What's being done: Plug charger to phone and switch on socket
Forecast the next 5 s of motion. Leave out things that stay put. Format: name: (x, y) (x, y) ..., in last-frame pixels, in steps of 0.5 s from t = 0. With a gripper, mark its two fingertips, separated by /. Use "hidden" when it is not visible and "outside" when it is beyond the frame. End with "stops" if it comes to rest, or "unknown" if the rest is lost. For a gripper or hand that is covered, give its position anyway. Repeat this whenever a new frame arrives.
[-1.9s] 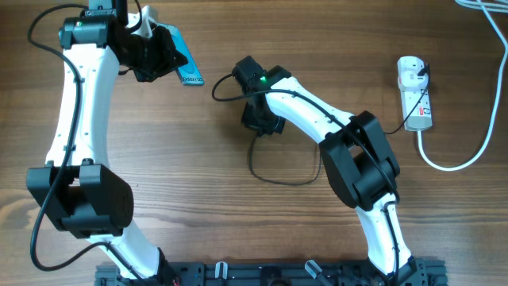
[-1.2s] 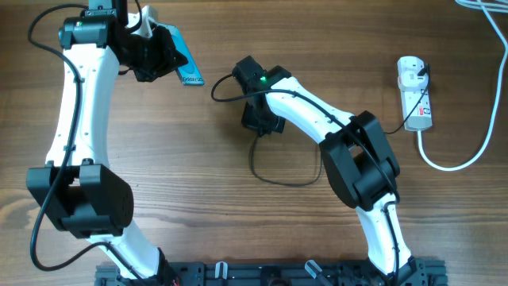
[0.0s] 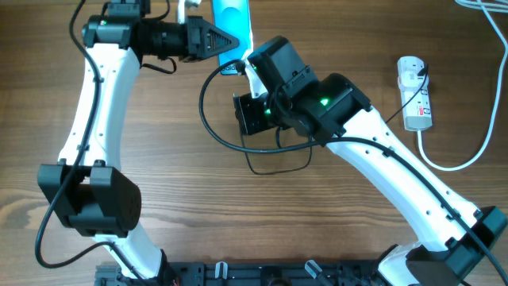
robot's right gripper: (239, 114)/(240, 114) (244, 99)/(244, 99) stops

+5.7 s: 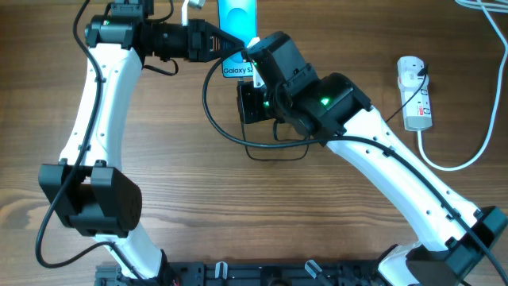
blue Galaxy smartphone: (237, 37) (237, 37) (238, 37) (237, 36) (237, 36) (237, 38) (226, 80) (253, 102) (267, 116) (263, 119) (261, 122)
black charger cable: (308, 126) (308, 126) (308, 125) (308, 124) (310, 126) (310, 126) (306, 141) (317, 146) (324, 150) stops
robot's left gripper: (241, 44)/(241, 44) (241, 44)/(241, 44) (241, 44)/(241, 44) (241, 44)/(241, 44) (240, 44)/(240, 44) (240, 46)/(240, 46) (229, 88)/(229, 88) (268, 117)/(268, 117) (270, 125)/(270, 125) (264, 125)/(268, 124) (253, 129)/(266, 126)
robot's right gripper: (242, 98)/(243, 98) (242, 97)/(242, 97) (243, 96)/(243, 96) (241, 95)/(242, 95) (242, 93)/(243, 93) (232, 83)/(258, 78) (248, 122)/(290, 115) (266, 124)/(309, 122) stops

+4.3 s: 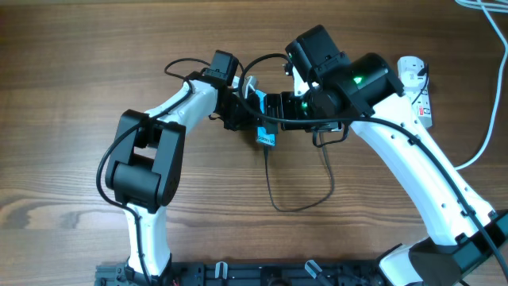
robot's left gripper: (266, 124)/(268, 124) (257, 129)/(266, 126) (247, 128)/(268, 124) (200, 109)/(231, 97) (158, 78)/(195, 65) stops
robot's right gripper: (265, 123)/(308, 121) (265, 123)/(308, 121) (285, 119)/(329, 122) (379, 78)/(421, 98) (445, 82)/(476, 111) (435, 91)/(463, 117) (429, 93)/(456, 118) (426, 91)/(452, 116) (422, 97)/(447, 124) (459, 92)/(490, 128) (416, 147)/(443, 183)

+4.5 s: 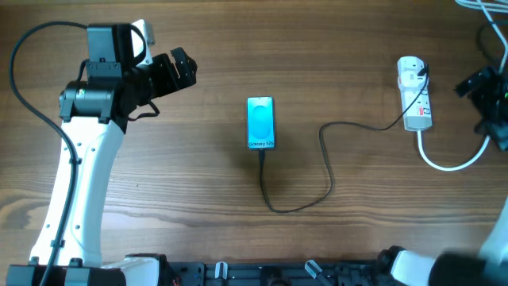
robot's right gripper: (459, 92)/(490, 128) (416, 147)/(443, 183) (429, 145)/(450, 187) (404, 146)/(451, 157) (381, 164)/(426, 166) (368, 152)/(409, 149) (361, 144)/(401, 140) (356, 148)/(395, 144) stops

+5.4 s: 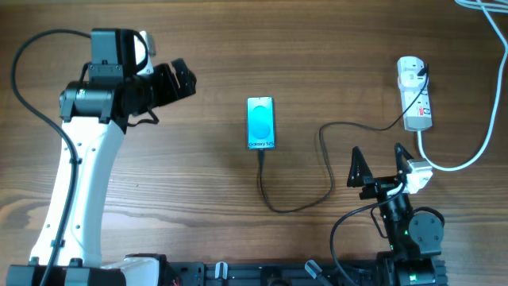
robot's left gripper: (157, 94)/(194, 80) (154, 130)/(191, 121) (159, 146)/(198, 154) (162, 152)/(200, 162) (143, 143)/(185, 149) (143, 152)/(182, 152) (142, 151)/(183, 153) (145, 153)/(186, 155) stops

